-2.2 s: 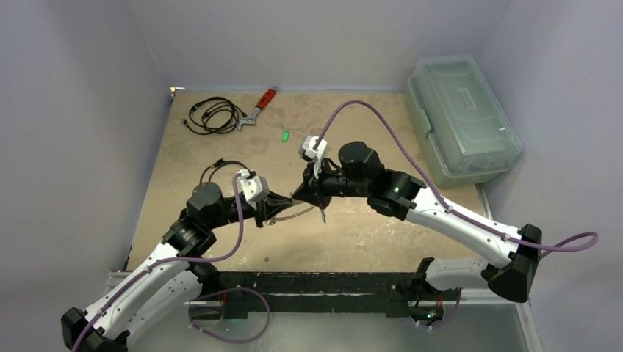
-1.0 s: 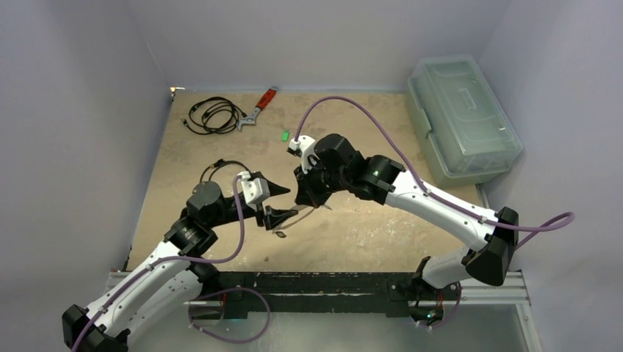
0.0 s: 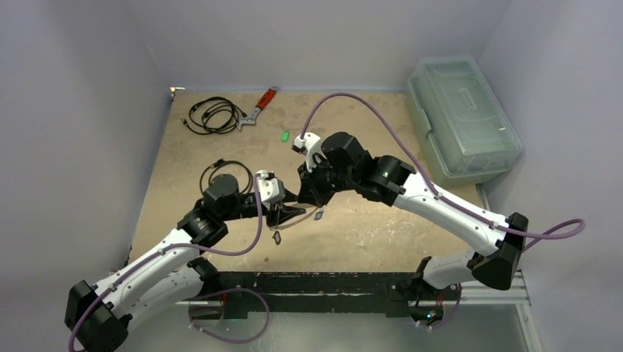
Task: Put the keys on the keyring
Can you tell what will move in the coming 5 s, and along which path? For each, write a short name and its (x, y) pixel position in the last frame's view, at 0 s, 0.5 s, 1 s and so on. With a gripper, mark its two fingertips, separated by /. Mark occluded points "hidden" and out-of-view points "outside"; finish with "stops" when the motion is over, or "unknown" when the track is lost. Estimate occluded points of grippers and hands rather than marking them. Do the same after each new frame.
large metal keyring: (295, 214) (300, 214) (302, 216) (307, 219) (307, 221) (305, 220) (303, 220) (297, 223) (300, 219) stops
key with blue tag: (318, 214) (323, 213) (328, 212) hidden (333, 231) (331, 230) hidden (321, 227) hidden (334, 213) (330, 217)
robot's right gripper: (298, 198)/(298, 198) (298, 201)/(299, 201) (296, 199)/(304, 187) (313, 216)/(315, 198) (303, 211)/(303, 202) (298, 214)/(299, 204) (296, 209)/(296, 209) (294, 214)/(294, 214) (294, 212)/(294, 212) stops

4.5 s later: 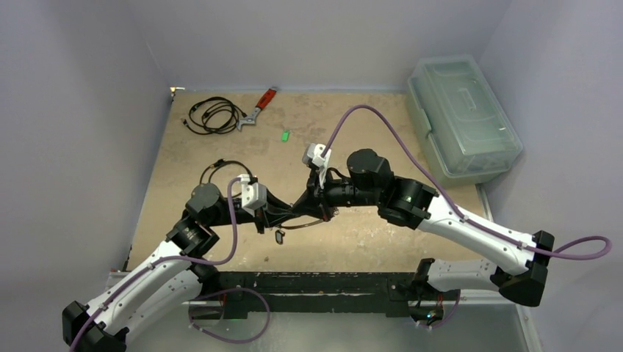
large metal keyring: (303, 217) (303, 217) (300, 217) (299, 218) (299, 219) (299, 218) (300, 220) (296, 211) (287, 205) (291, 208) (293, 212)
key with blue tag: (334, 213) (330, 218) (332, 225) (331, 228) (330, 224) (327, 226) (328, 230) (324, 218) (312, 209) (315, 207) (315, 213)
key with black tag: (279, 236) (278, 238) (276, 230) (272, 235) (273, 231) (274, 233) (274, 237) (272, 230) (261, 229) (264, 228) (266, 233)
robot's left gripper: (300, 210)/(300, 212) (299, 209)/(300, 211) (297, 202)/(299, 213) (297, 203)/(299, 212) (299, 208)/(299, 210) (297, 208)/(297, 211) (296, 210)/(296, 212) (292, 200)/(293, 202) (279, 195)/(280, 197) (285, 199)/(286, 201) (287, 202)/(288, 204)
robot's right gripper: (291, 208)/(291, 208) (294, 208)/(294, 208) (291, 206)/(291, 206) (294, 206)/(294, 206) (293, 210)/(293, 210) (292, 209)/(292, 208) (292, 198)/(298, 187) (317, 202)/(322, 183) (309, 186)/(314, 167) (291, 215)/(293, 193) (285, 213)/(288, 192)

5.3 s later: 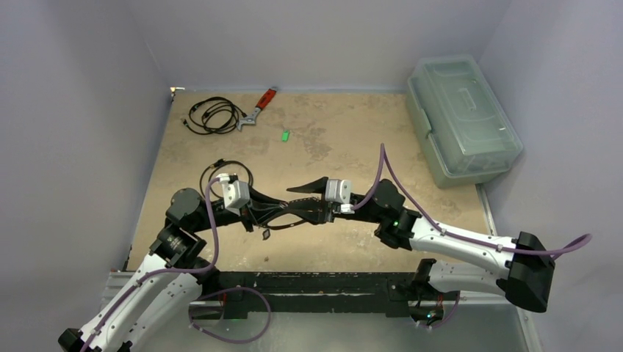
large metal keyring: (293, 213) (291, 212) (289, 210) (280, 214) (279, 208) (280, 213) (282, 213) (282, 213) (282, 211) (272, 208) (268, 209)
key with blue tag: hidden hidden (320, 216) (304, 212) (307, 209) (305, 213) (318, 219) (313, 222) (312, 216) (301, 211) (297, 213)
key with black tag: (266, 233) (265, 232) (267, 230) (262, 238) hidden (261, 234) (262, 236) (260, 231) (257, 229) (248, 233) (245, 237)
robot's left gripper: (287, 203)/(288, 205) (287, 201)/(288, 203) (286, 200)/(287, 202) (285, 193)/(289, 207) (287, 195)/(289, 203) (287, 197)/(289, 202) (287, 198)/(288, 201) (283, 202)/(284, 205) (279, 207)/(279, 210) (259, 200)/(261, 203) (260, 201)/(262, 204)
robot's right gripper: (284, 208)/(286, 190) (284, 203)/(284, 201) (282, 199)/(282, 199) (281, 199)/(281, 199) (282, 196)/(282, 196) (281, 198)/(281, 198) (281, 198)/(281, 197) (286, 190)/(295, 165) (294, 124)/(315, 115) (267, 120)/(287, 115) (284, 152)/(296, 134)

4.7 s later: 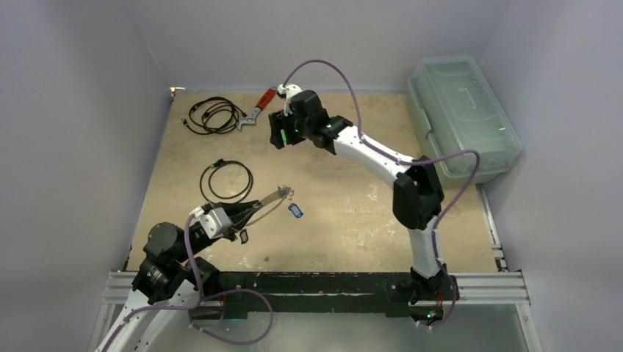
large metal keyring: (265, 206) (272, 212) (277, 219) (280, 222) (280, 222) (280, 223) (280, 224) (280, 227) (281, 232) (279, 239) (275, 240)
key with blue tag: (295, 209) (299, 216) (301, 218) (304, 222) (304, 225) (308, 229) (309, 229) (306, 230) (309, 236) (310, 244) (301, 245)
key with black tag: (243, 235) (246, 238) (253, 240) (257, 242) (258, 239) (258, 239) (257, 243) (258, 244) (257, 247) (255, 253) (256, 260)
robot's left gripper: (259, 200)/(261, 203) (265, 205)/(266, 208) (275, 213)/(276, 216) (277, 213)/(277, 216) (277, 213)/(278, 216) (277, 213)/(278, 216) (278, 215)/(279, 218) (278, 216)/(279, 219) (278, 221)/(279, 227) (276, 219)/(278, 234) (275, 221)/(276, 237)
robot's right gripper: (271, 140)/(288, 132) (296, 169)/(302, 143) (289, 214)/(285, 194) (281, 226)/(277, 211) (278, 226)/(275, 213) (275, 225)/(273, 218) (271, 222)/(270, 219) (271, 221)/(271, 221) (273, 229)/(273, 228) (275, 231)/(274, 231) (276, 226)/(276, 226)

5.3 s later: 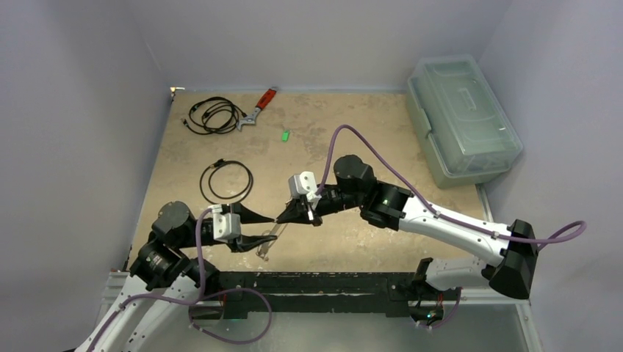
large metal keyring: (274, 235) (276, 231) (282, 227) (289, 226) (285, 228) (279, 231) (277, 232) (280, 230) (278, 228) stops
key with blue tag: hidden hidden (316, 223) (326, 225) (318, 228) (307, 231) (304, 233) (306, 232) (305, 234) (313, 235) (312, 230)
key with black tag: (263, 257) (262, 253) (266, 243) (272, 246) (265, 247) (258, 253) (252, 255) (255, 242) stops
robot's left gripper: (276, 221)/(277, 235) (277, 217)/(278, 225) (277, 211)/(279, 221) (280, 210)/(282, 218) (277, 210)/(279, 219) (276, 205)/(281, 225) (278, 215)/(280, 225) (278, 220)/(278, 222) (277, 217)/(278, 219) stops
robot's right gripper: (276, 220)/(276, 220) (277, 220)/(277, 220) (278, 220)/(278, 220) (278, 220)/(278, 220) (277, 219)/(277, 219) (277, 222)/(277, 222) (276, 224)/(276, 224) (276, 224)/(276, 224) (281, 226)/(278, 201) (281, 224)/(281, 198) (277, 220)/(277, 206)

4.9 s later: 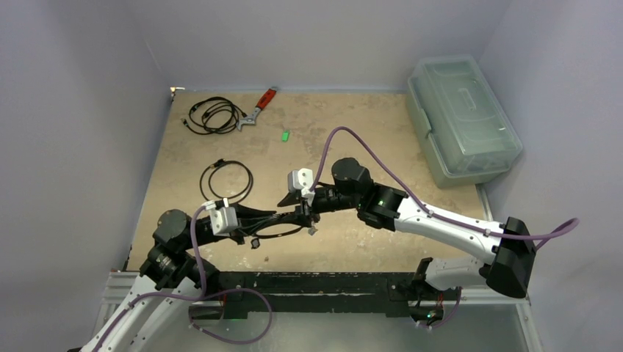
large metal keyring: (280, 225) (281, 223) (280, 221) (280, 221) (283, 224) (283, 231) (283, 231) (285, 232) (288, 234) (288, 226) (292, 219)
key with blue tag: (312, 230) (312, 226) (311, 227) (312, 229) (315, 230) (321, 232) (319, 233) (322, 236) (324, 240) (322, 233) (325, 229)
key with black tag: (255, 242) (254, 236) hidden hidden (260, 235) (264, 241) (265, 243) (269, 244) (271, 248) (268, 238) (269, 241)
robot's left gripper: (277, 213)/(278, 215) (278, 211)/(279, 213) (277, 205)/(281, 218) (271, 198)/(276, 216) (284, 196)/(287, 209) (288, 202)/(289, 215) (292, 209)/(293, 217) (295, 213)/(295, 222) (299, 228)/(298, 230) (293, 212)/(293, 213) (290, 202)/(290, 203)
robot's right gripper: (278, 220)/(277, 205) (276, 217)/(276, 217) (276, 217)/(276, 217) (277, 217)/(277, 217) (286, 224)/(286, 224) (288, 228)/(288, 228) (288, 228)/(288, 228) (289, 229)/(289, 229) (291, 235)/(291, 235) (290, 223)/(290, 223) (286, 221)/(286, 209)

